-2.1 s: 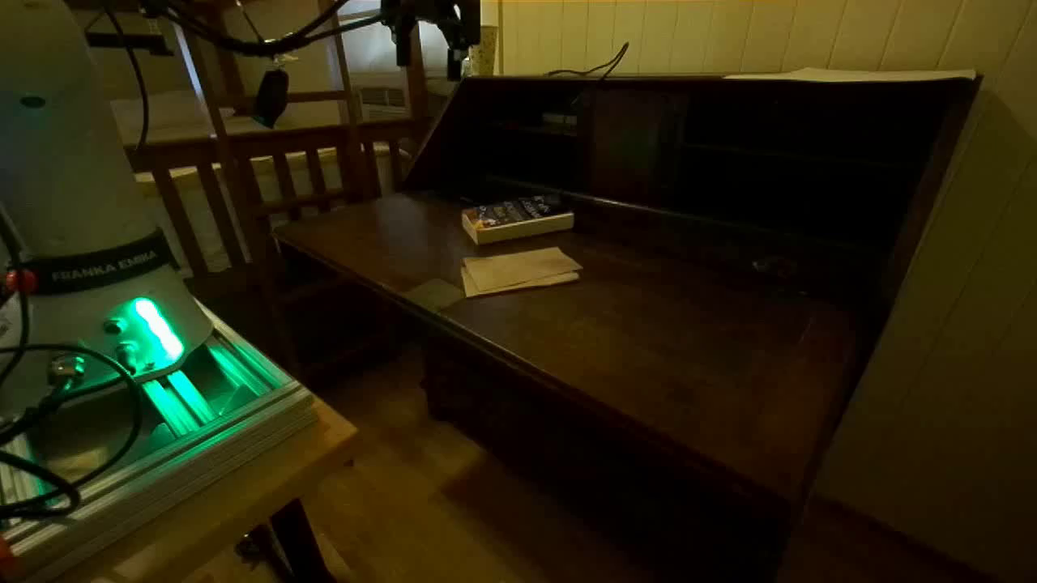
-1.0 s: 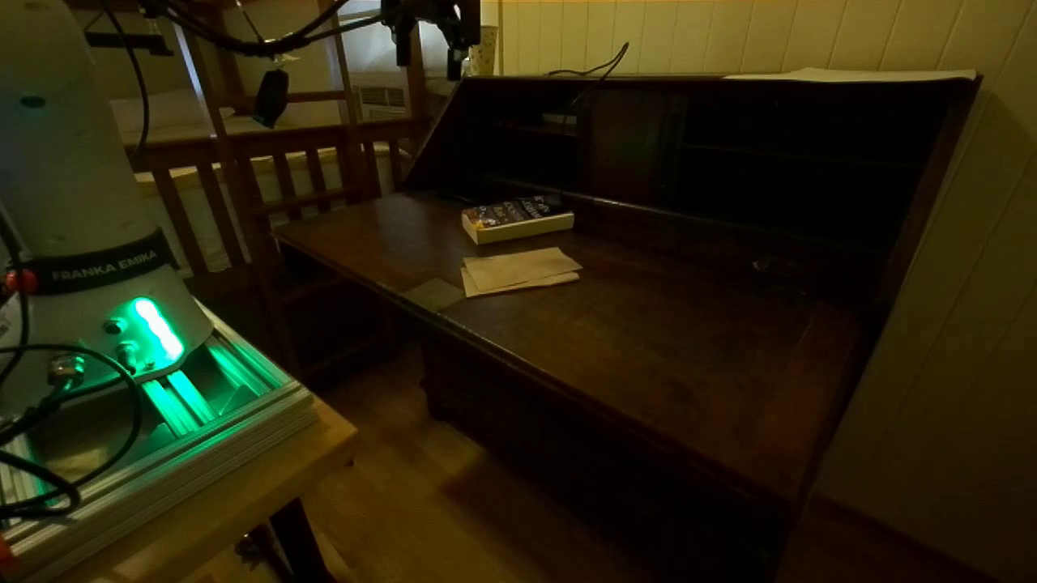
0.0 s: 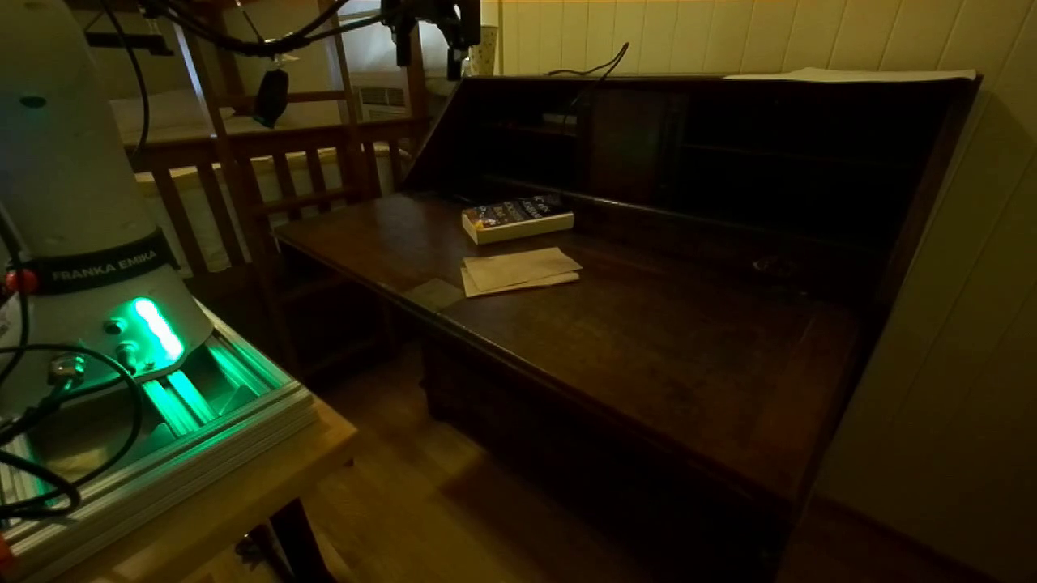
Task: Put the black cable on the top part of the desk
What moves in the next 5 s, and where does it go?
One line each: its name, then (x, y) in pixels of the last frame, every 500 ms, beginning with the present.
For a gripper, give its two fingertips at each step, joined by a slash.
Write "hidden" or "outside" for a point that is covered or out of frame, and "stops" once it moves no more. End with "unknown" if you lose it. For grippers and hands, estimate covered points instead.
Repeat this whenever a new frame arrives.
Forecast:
black robot gripper: (403, 66)/(454, 79) (403, 66)/(454, 79) (403, 66)/(454, 79) (405, 68)/(456, 80) (421, 80)/(479, 90) (444, 97)/(513, 103) (453, 119)/(524, 123) (457, 143)/(529, 145) (460, 168)/(529, 168) (460, 188)/(526, 186) (464, 194)/(529, 191)

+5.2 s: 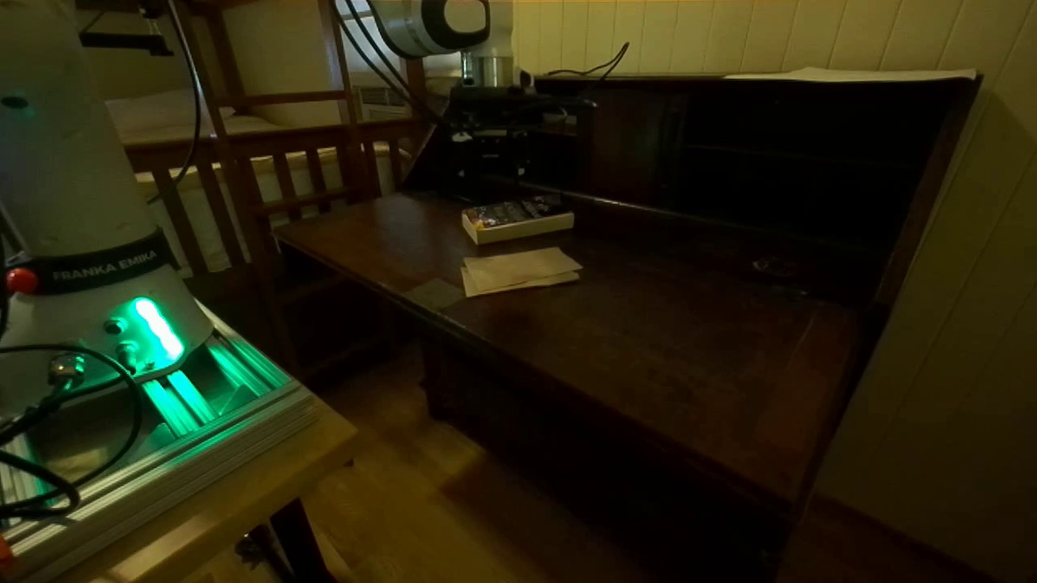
black cable: (565, 123) (565, 123) (565, 123) (565, 123) (565, 123) (565, 123) (563, 118) (562, 105) (561, 78) (570, 53) (587, 24)
black robot gripper: (465, 196)/(530, 193) (470, 200)/(535, 197) (476, 211)/(540, 206) (486, 213)/(532, 210) (495, 216)/(524, 213) (504, 217)/(517, 215) (502, 191)/(513, 189) (499, 144)/(509, 142) (499, 79)/(509, 77) (504, 58)/(514, 57) outside

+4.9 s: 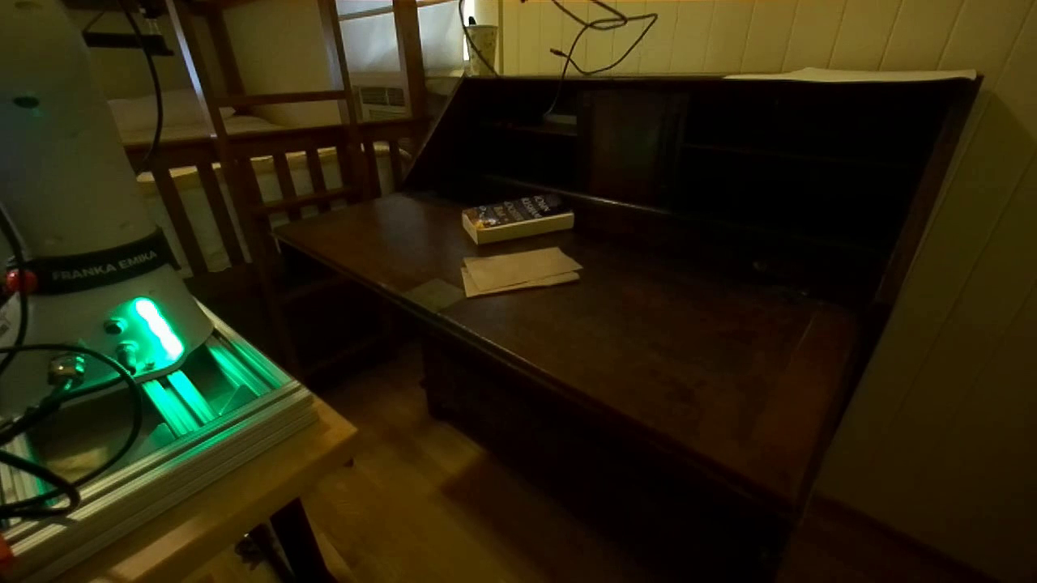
black cable: (587, 29) (606, 17) (619, 16) (611, 18) (604, 22) (608, 27) (607, 31) (604, 32) (603, 40) (603, 50) (603, 58)

